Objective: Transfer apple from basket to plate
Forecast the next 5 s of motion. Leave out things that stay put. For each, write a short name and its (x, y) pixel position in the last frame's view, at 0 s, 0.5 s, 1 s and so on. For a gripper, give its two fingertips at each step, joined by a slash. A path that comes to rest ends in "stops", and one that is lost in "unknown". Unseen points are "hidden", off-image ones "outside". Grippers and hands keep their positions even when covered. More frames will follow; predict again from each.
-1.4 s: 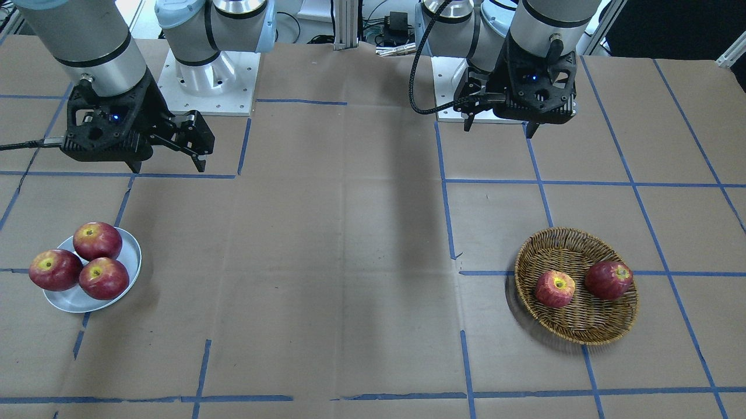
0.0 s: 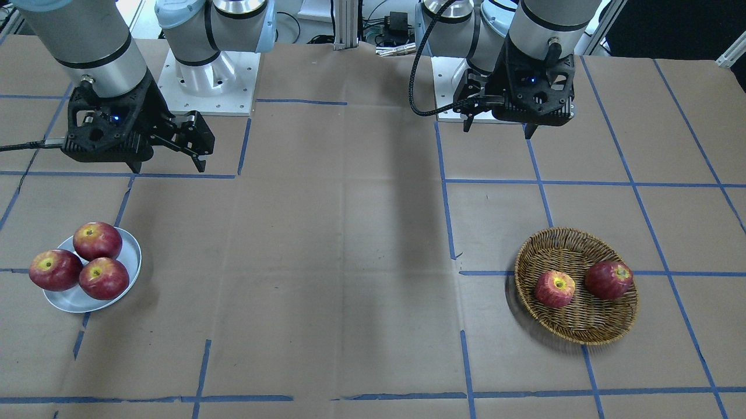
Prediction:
red-yellow apple: (556, 289) (556, 289) (556, 289) (556, 289) (556, 289) (556, 289) (494, 288) (432, 288) (369, 287) (355, 287) (343, 287)
robot's left gripper: (524, 136)/(468, 129) (526, 149)/(472, 136) (549, 212)/(500, 191) (581, 272)/(538, 248) (579, 303)/(539, 279) (572, 304)/(538, 283) (564, 297)/(541, 284) (492, 286)/(465, 278) (385, 287)/(359, 282) (351, 290)/(327, 286) (359, 288)/(318, 280)

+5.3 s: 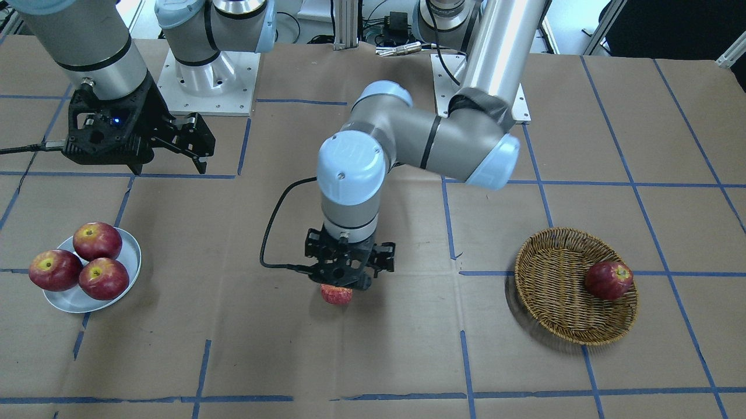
red-yellow apple: (337, 286) (337, 286) (337, 286) (337, 286) (337, 286) (337, 286) (337, 286) (278, 279) (182, 267) (85, 252) (66, 247)
robot's left gripper: (375, 273)/(328, 264) (476, 180)/(420, 169) (499, 156)/(443, 143) (500, 160)/(444, 147) stops
robot's right gripper: (202, 168)/(143, 169) (205, 177)/(147, 178) (266, 206)/(211, 207) (345, 248)/(294, 246) (362, 270)/(317, 268) (356, 282)/(314, 279) (351, 288)/(319, 286) (327, 289)/(300, 287) (211, 267)/(179, 265) (103, 252)/(71, 252) (88, 239)/(58, 239)

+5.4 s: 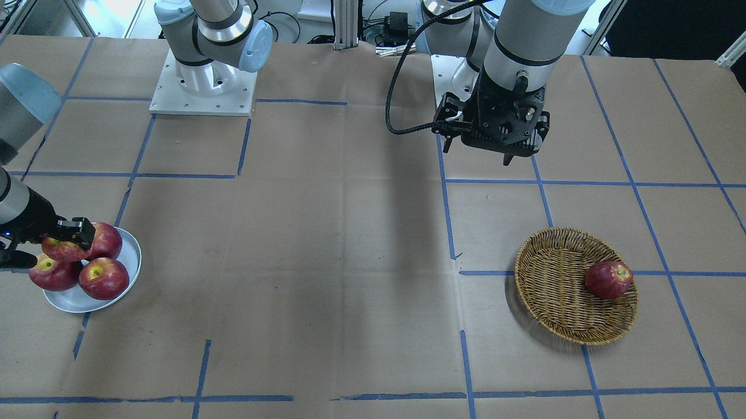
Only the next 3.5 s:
robot's right gripper: (89, 245)/(60, 245) (86, 254)/(58, 254) (89, 253)/(43, 252) (74, 238)/(19, 237) (121, 194)/(59, 191) (195, 166)/(134, 161) (209, 144)/(149, 140) (204, 146)/(144, 144)

